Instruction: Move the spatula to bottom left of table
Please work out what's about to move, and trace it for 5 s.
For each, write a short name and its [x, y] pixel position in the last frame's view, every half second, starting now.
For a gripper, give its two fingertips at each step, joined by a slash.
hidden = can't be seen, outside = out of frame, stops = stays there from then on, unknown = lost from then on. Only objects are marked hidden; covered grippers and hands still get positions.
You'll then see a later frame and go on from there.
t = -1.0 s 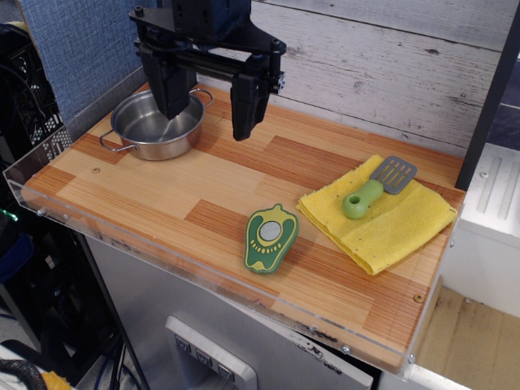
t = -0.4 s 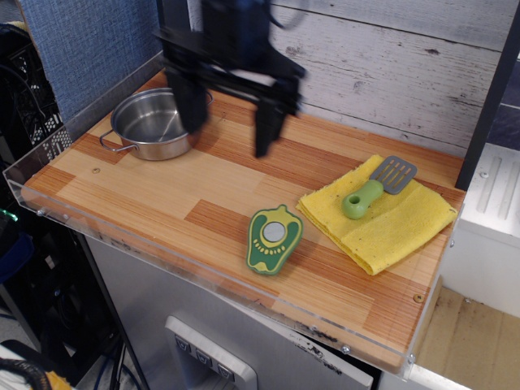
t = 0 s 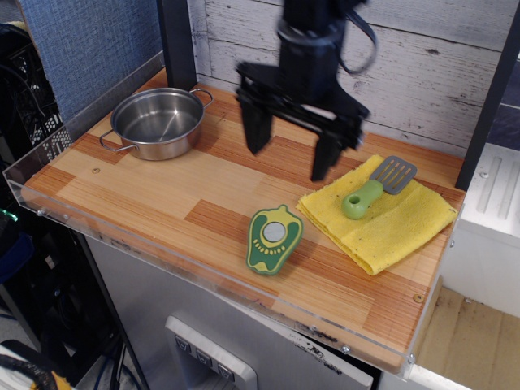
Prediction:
spatula with green handle: [379, 186] [379, 186] [378, 186] [374, 186] [370, 193] [280, 155] [148, 168] [148, 181] [148, 194] stops
black robot gripper: [254, 153]/[318, 180] [301, 181]/[357, 208] [322, 194]/[370, 217] [333, 201]/[364, 215] [332, 209]/[360, 221] [246, 169]/[275, 181] [112, 186]/[142, 195] [111, 200]/[140, 209] [110, 214]/[137, 223] [107, 216]/[133, 224] [95, 216]/[143, 235]

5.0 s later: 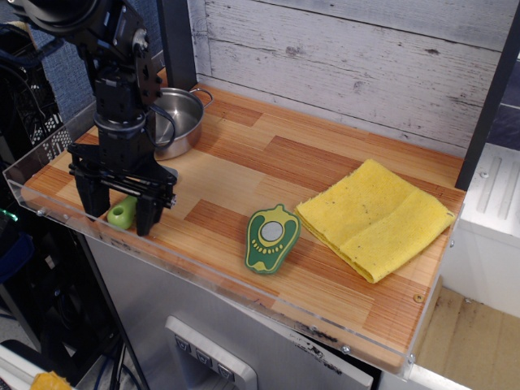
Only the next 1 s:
black robot gripper: [95, 216]/[143, 235] [113, 182]/[164, 200] [132, 147]/[186, 166]

